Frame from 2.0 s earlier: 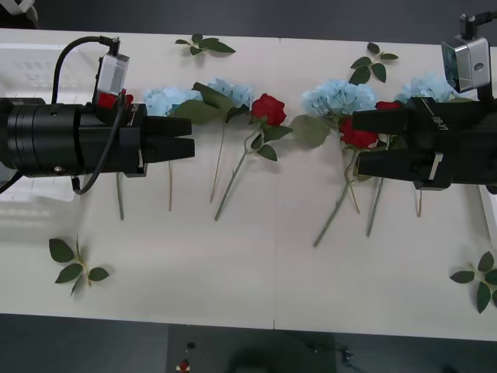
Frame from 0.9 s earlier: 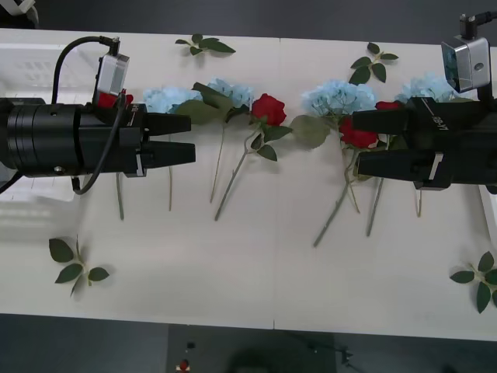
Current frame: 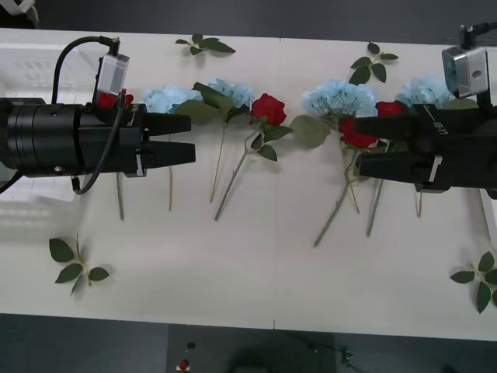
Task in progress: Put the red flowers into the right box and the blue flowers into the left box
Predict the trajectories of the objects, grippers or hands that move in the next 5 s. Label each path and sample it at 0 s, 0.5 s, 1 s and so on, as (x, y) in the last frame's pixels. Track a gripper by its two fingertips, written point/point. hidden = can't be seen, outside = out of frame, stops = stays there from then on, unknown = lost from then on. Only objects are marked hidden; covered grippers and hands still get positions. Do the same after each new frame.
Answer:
red rose: (113, 136) (113, 136) (113, 136) (113, 136) (113, 136) (113, 136) (113, 136) (113, 136) (124, 113) (95, 54) (133, 52)
blue hydrangea: (431, 118) (431, 118) (431, 118) (431, 118) (431, 118) (431, 118) (431, 118) (431, 118) (436, 111) (454, 94) (455, 110)
robot's left gripper: (193, 151)/(190, 124) (189, 154)/(185, 134) (138, 110)/(116, 99) (101, 125)/(70, 117) (128, 140)/(95, 137) (136, 146)/(101, 142) (144, 154)/(108, 150) (144, 167)/(121, 164) (134, 146)/(134, 146) (80, 84)/(79, 83) (144, 94)/(144, 94)
robot's right gripper: (360, 159)/(355, 125) (398, 123)/(408, 130) (436, 113)/(459, 142) (442, 107)/(469, 136) (430, 116)/(462, 138) (420, 119)/(454, 137) (408, 128)/(444, 140) (419, 133)/(425, 135) (420, 130)/(421, 130) (448, 109)/(448, 109) (444, 123)/(454, 125)

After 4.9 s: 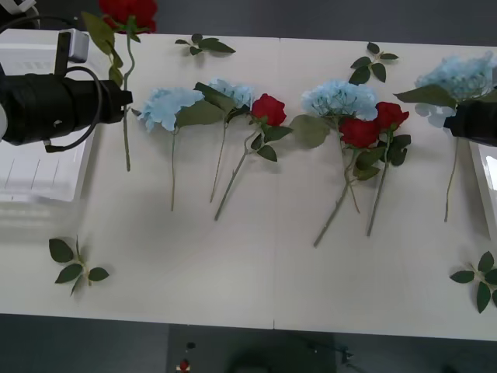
red rose: (123, 54) (176, 45) (223, 37) (263, 42) (308, 59) (333, 68) (340, 70) (339, 69) (354, 64) (391, 52) (429, 40)
blue hydrangea: (457, 107) (443, 120) (435, 128) stops
robot's left gripper: (130, 96)/(130, 96) (194, 83)/(194, 83) (243, 78)/(243, 78) (285, 68)/(285, 68) (336, 101)/(336, 101) (347, 117)/(347, 117) (360, 121)/(360, 121) (359, 119)/(358, 119) (358, 118)/(358, 118) (355, 118)/(342, 112) (254, 117)/(248, 110)
robot's right gripper: (448, 122)/(451, 124) (423, 107)/(448, 124) (462, 110)/(467, 113) (429, 166)/(427, 137) (362, 173)/(359, 144) (348, 164)/(345, 137) (334, 185)/(331, 161) (329, 200)/(323, 179) (325, 189)/(324, 187) (321, 187)/(321, 186) (383, 145)/(383, 145)

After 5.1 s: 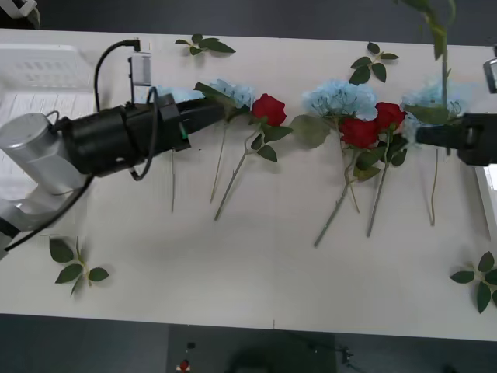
blue hydrangea: (176, 125) (176, 125) (176, 125) (176, 125) (176, 125) (176, 125) (178, 119) (171, 96) (103, 105) (35, 113) (27, 120)
blue hydrangea: (435, 128) (435, 128) (435, 128) (435, 128) (435, 128) (435, 128) (435, 128) (435, 126) (438, 116) (441, 106) (449, 83)
robot's left gripper: (222, 108)/(216, 102) (148, 113)/(135, 108) (180, 131)/(161, 126) (196, 145)/(163, 134) (184, 149)/(152, 139) (192, 164)/(164, 152) (177, 163)/(171, 161) (160, 112)/(160, 112) (33, 69)/(33, 69) outside (35, 108)/outside
robot's right gripper: (417, 134)/(417, 134) outside outside outside outside outside (430, 129)/(463, 134) (408, 135)/(442, 139) (412, 140)/(423, 141) (421, 135)/(421, 135) (450, 98)/(450, 98)

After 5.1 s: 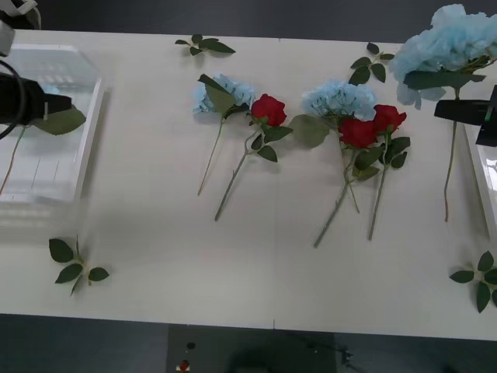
blue hydrangea: (450, 78) (380, 66) (309, 55) (281, 51) (281, 51) (281, 49) (260, 41) (171, 27) hidden hidden (15, 104)
robot's left gripper: (64, 101)/(19, 90) (193, 112)/(164, 107) (201, 154)/(197, 131) (255, 163)/(258, 141) (297, 162)/(292, 144) (304, 149)/(303, 148) (296, 142)/(296, 142) (170, 107)/(170, 107) outside outside outside
robot's right gripper: (437, 106)/(437, 106) (339, 91)/(339, 91) (272, 74)/(272, 74) (268, 75)/(268, 74) (268, 75)/(268, 74) (268, 75)/(268, 74) (264, 82)/(272, 67) (262, 94)/(278, 66) (323, 132)/(344, 130) (390, 117)/(415, 139) (393, 129)/(426, 145)

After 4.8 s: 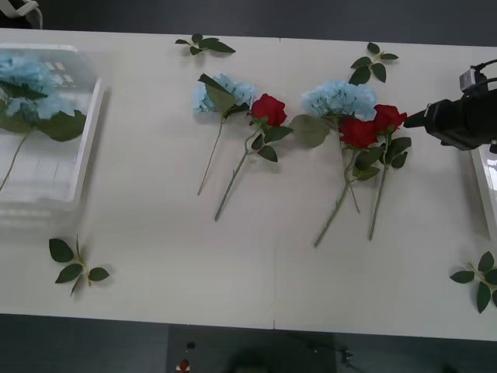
blue hydrangea: (223, 113) (223, 113) (223, 113) (223, 113) (223, 113) (223, 113) (223, 113) (222, 113) (204, 122) (176, 147) (169, 159)
red rose: (388, 152) (388, 152) (386, 151) (395, 139) (449, 110) hidden hidden hidden hidden hidden hidden
blue hydrangea: (17, 97) (12, 115) stops
robot's left gripper: outside (53, 100)/(21, 86) (156, 100)/(118, 90) (206, 127)/(167, 111) (210, 148)/(175, 131) (218, 160)/(185, 141) (222, 167)/(194, 148) (210, 169)/(201, 163) (185, 170)/(185, 170) (137, 207)/(135, 206) (156, 193)/(121, 176)
robot's right gripper: (408, 124)/(440, 140) (373, 134)/(404, 150) (374, 136)/(394, 146) (384, 142)/(384, 142) (448, 105)/(448, 105) outside outside outside (413, 113)/(444, 134) (358, 129)/(388, 144) (364, 155)/(391, 171)

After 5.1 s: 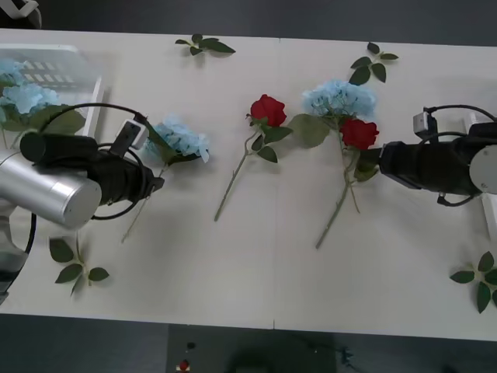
blue hydrangea: (169, 159) (169, 159) (169, 159) (156, 140) (107, 68) hidden (70, 131) (85, 137) (93, 139) stops
blue hydrangea: (335, 123) (335, 123) (335, 123) (336, 123) (340, 122) (346, 118) (356, 103) (355, 103) (343, 115) stops
red rose: (354, 166) (354, 166) (354, 163) (356, 161) (360, 159) (365, 153) (375, 136) (378, 134) (372, 145) stops
robot's left gripper: (160, 180)/(123, 162) (169, 169)/(135, 150) (174, 180)/(154, 167) (163, 167)/(163, 167) (85, 78)/(85, 78) outside outside (43, 24)/(7, 17) (169, 98)/(139, 86) (216, 147)/(186, 119) (248, 167)/(219, 144)
robot's right gripper: (361, 158)/(389, 173) (337, 159)/(365, 171) (331, 144)/(361, 153) (331, 145)/(365, 146) (348, 147)/(362, 146) (355, 147)/(355, 147) (357, 129)/(358, 129) (373, 121)/(378, 121) (358, 119)/(394, 123) (377, 131)/(413, 140) (364, 137)/(399, 149)

